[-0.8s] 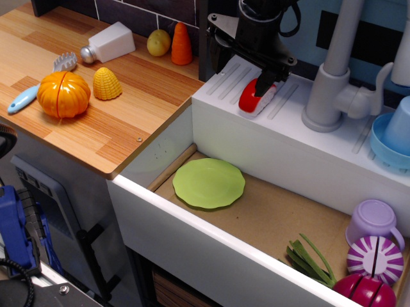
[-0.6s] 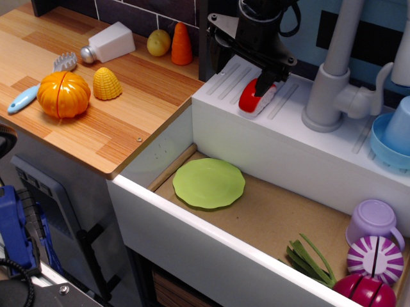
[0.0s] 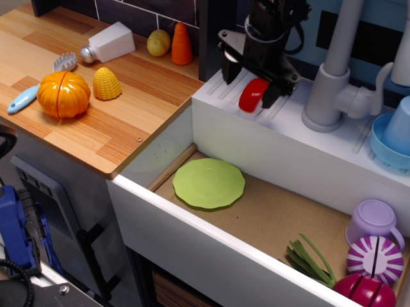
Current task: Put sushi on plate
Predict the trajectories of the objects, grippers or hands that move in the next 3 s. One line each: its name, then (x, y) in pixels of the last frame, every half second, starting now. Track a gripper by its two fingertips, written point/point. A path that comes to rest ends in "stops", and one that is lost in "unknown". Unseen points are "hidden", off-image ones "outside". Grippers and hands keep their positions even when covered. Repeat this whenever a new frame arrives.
red and white sushi: (257, 98) (256, 98) (251, 96) (240, 98) (221, 114) (201, 132) (186, 141)
black robot gripper: (229, 84)/(265, 107) (232, 85)/(266, 108) (233, 93)/(263, 111) (224, 98)/(250, 114) (206, 113)/(231, 130) (187, 131)/(212, 147) (175, 140)/(198, 157)

